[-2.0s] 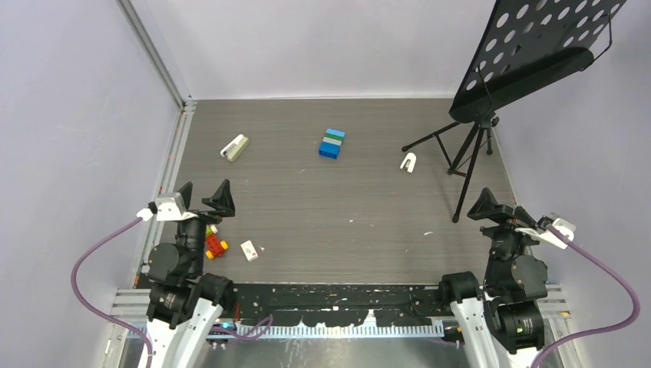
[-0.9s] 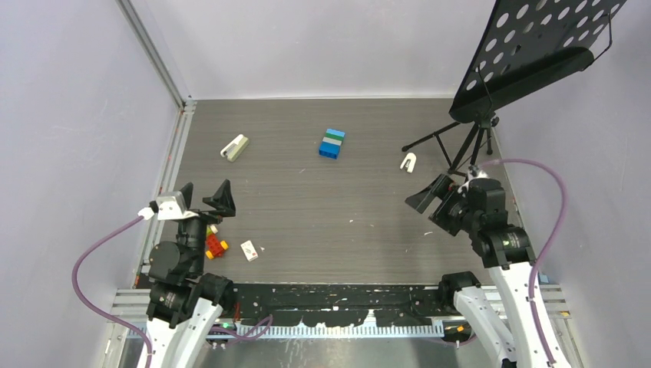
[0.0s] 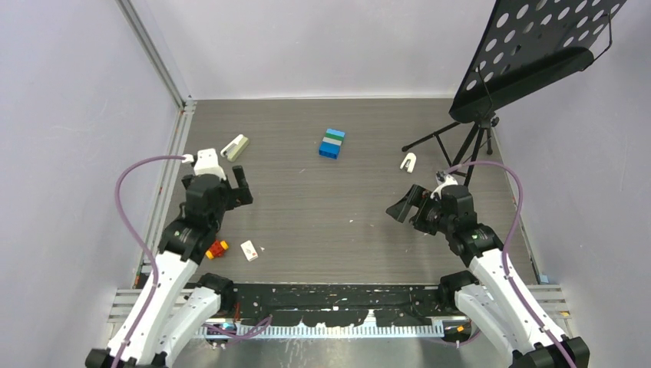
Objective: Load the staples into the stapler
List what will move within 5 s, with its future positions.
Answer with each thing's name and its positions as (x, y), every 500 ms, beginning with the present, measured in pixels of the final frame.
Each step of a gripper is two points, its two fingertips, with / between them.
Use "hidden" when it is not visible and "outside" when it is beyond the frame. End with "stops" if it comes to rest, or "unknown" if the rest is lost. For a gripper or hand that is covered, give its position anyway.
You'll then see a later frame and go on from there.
olive-green and white stapler: (235, 147) (235, 147) hidden (235, 147) (235, 147) (238, 147) (249, 154) (272, 173) (289, 187) (296, 197) (303, 206)
robot's left gripper: (212, 190)/(245, 184) (220, 215)/(249, 201) (227, 162)/(256, 155) (216, 138)/(240, 137) (216, 146)/(233, 144) (230, 144)/(236, 143) (240, 151)/(241, 150) (266, 172)/(268, 172) (287, 195)/(289, 194) (299, 207)/(300, 206) (299, 210)/(300, 209)
robot's right gripper: (388, 211)/(409, 219) (385, 210)/(405, 217) (383, 212)/(404, 217) (381, 213)/(402, 218) (381, 213)/(402, 219) (380, 214)/(401, 219) (380, 213)/(400, 218) (379, 215)/(399, 220) (363, 217)/(381, 224) (327, 226)/(346, 226) (307, 221)/(327, 219)

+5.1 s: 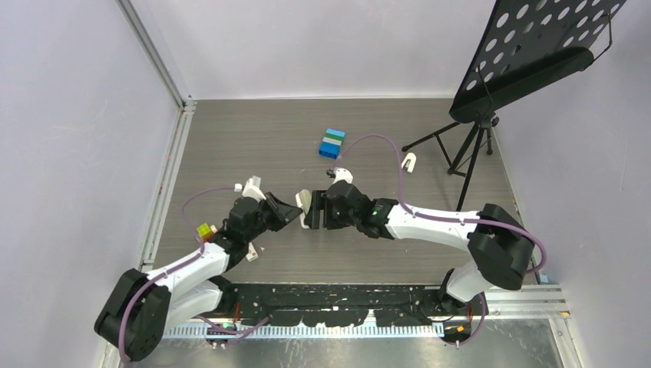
olive-green and white stapler: (304, 207) (305, 210) (313, 216) (320, 217) (331, 222) (335, 221) (333, 216) (330, 212) (325, 212) stops
robot's left gripper: (299, 210)/(300, 209) (299, 212)/(300, 211) (305, 218)/(306, 217) (314, 218)/(315, 218) (325, 228)/(326, 229) (336, 238)/(337, 239) (331, 227)/(332, 227) (310, 220)/(324, 223) (272, 213)/(298, 216) (253, 216)/(282, 218) (250, 217)/(279, 219)
robot's right gripper: (306, 221)/(325, 219) (307, 223)/(316, 222) (319, 221)/(328, 220) (327, 208)/(337, 206) (334, 204)/(344, 203) (337, 199)/(347, 198) (332, 193)/(341, 192) (332, 195)/(341, 194) (321, 196)/(330, 193) (317, 199)/(332, 193) (317, 206)/(334, 199)

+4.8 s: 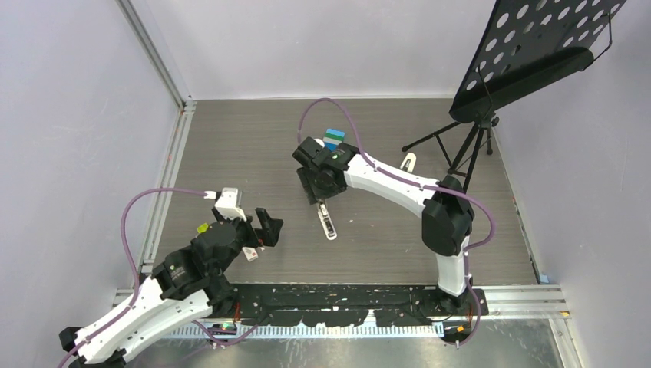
olive-green and white stapler: (323, 213) (323, 213) (323, 213) (308, 208) (294, 203) (287, 200) stops
robot's left gripper: (252, 217)/(281, 220) (244, 213)/(274, 216) (232, 202)/(265, 211) (222, 204)/(256, 213) (212, 205)/(247, 209) (215, 205)/(249, 208) stops
robot's right gripper: (315, 201)/(332, 194) (322, 215)/(339, 209) (316, 215)/(330, 210) (317, 213)/(323, 211) (287, 201)/(292, 198) (282, 205)/(294, 196) (313, 183)/(334, 173) (380, 160)/(401, 161) (395, 162)/(409, 164) (402, 163)/(407, 164) (398, 169)/(399, 169)

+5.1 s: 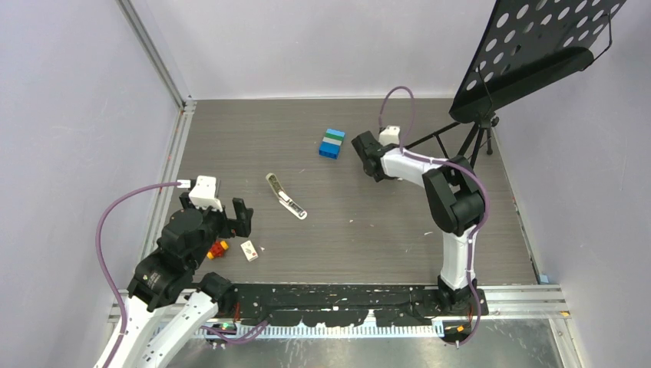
robot's left gripper: (218, 204)/(251, 208) (220, 204)/(253, 208) (231, 205)/(262, 212) (245, 209)/(275, 216) (262, 209)/(288, 212) (275, 215)/(299, 214) (290, 218)/(313, 217) (298, 221)/(321, 220) (302, 225)/(325, 225) stops
robot's right gripper: (394, 172)/(395, 172) (352, 210)/(353, 209) (347, 219)/(349, 219) (351, 219)/(352, 218) (343, 225)/(350, 223) (345, 222)/(361, 219) (354, 227)/(369, 225) (349, 226)/(359, 225) (348, 228)/(358, 226) (344, 233)/(354, 230) (344, 237)/(354, 234)

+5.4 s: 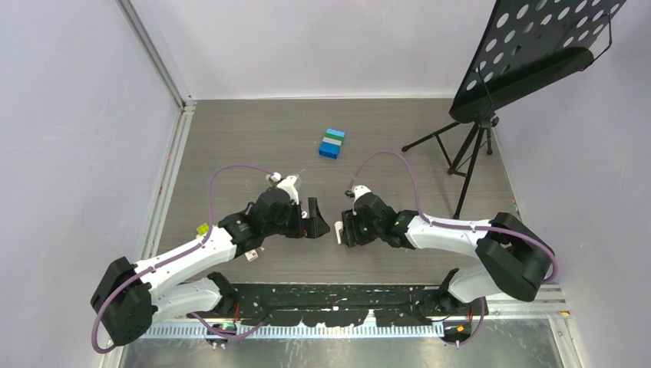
small white stapler: (340, 232) (340, 230) (339, 222) (340, 219) (340, 218) (340, 218) (341, 218) (332, 213) (323, 207) (328, 202) (330, 205)
robot's left gripper: (305, 226)/(328, 228) (305, 227)/(328, 228) (307, 228)/(328, 229) (313, 225)/(334, 224) (327, 223)/(340, 218) (333, 221)/(341, 217) (334, 221)/(339, 219) (328, 218)/(332, 216) (317, 209)/(320, 208) (324, 205)/(326, 204) (324, 203)/(324, 202)
robot's right gripper: (343, 240)/(353, 236) (345, 242)/(349, 241) (346, 235)/(350, 234) (344, 232)/(349, 230) (343, 230)/(347, 229) (343, 231)/(347, 229) (343, 230)/(347, 229) (338, 229)/(350, 225) (331, 213)/(343, 212) (327, 210)/(330, 212) (332, 209)/(333, 209)

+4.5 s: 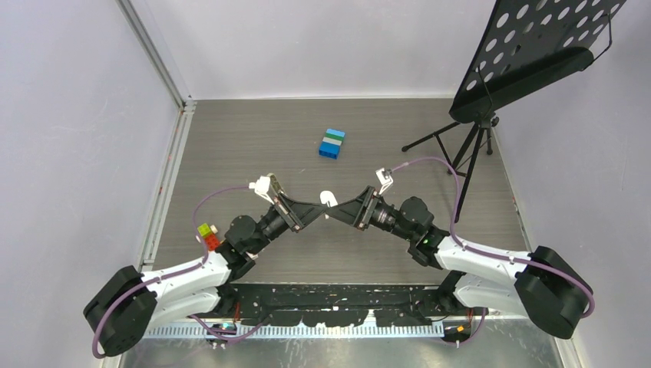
small white stapler: (329, 202) (330, 205) (332, 211) (337, 216) (338, 216) (337, 215) (335, 213) (335, 212) (335, 213) (334, 212) (333, 207)
robot's left gripper: (324, 205)/(326, 204) (324, 203)/(324, 202) (323, 212)/(323, 212) (327, 225)/(328, 226) (338, 237)/(339, 237) (339, 231)/(340, 232) (335, 224)/(336, 224) (335, 224)/(336, 224) (334, 225)/(335, 225) (334, 226)/(335, 225) (322, 224)/(331, 223)
robot's right gripper: (327, 210)/(330, 212) (332, 209)/(333, 209) (344, 212)/(345, 212) (352, 211)/(355, 211) (344, 206)/(347, 206) (342, 205)/(343, 205) (350, 211)/(358, 210) (335, 219)/(348, 214) (331, 217)/(346, 211) (331, 216)/(339, 213) (333, 213)/(341, 210)

